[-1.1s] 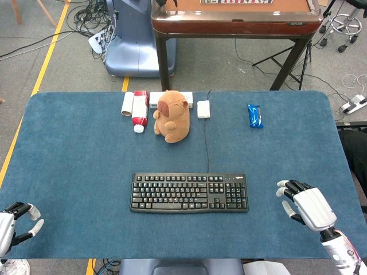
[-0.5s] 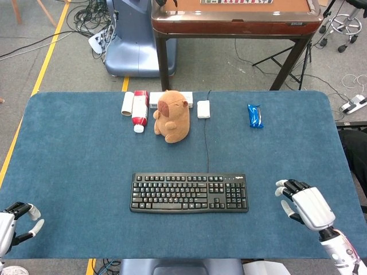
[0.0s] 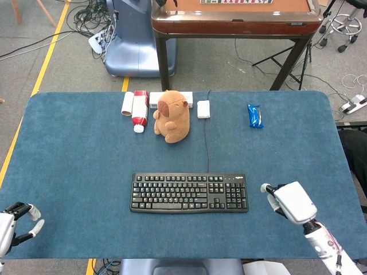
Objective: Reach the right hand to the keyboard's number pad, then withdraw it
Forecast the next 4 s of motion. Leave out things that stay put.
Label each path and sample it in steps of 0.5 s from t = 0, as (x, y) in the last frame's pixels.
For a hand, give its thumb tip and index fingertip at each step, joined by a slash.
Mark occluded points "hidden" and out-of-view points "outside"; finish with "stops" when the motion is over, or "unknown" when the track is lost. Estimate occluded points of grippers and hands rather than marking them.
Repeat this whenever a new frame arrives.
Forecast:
right robot hand: (269, 196)/(263, 190) (241, 191)/(235, 187) (233, 192)/(226, 187) (228, 192)/(222, 188) (225, 192)/(220, 188) (224, 192)/(218, 188) (227, 192)/(220, 187) (247, 193)/(238, 187) (270, 200)/(260, 192)

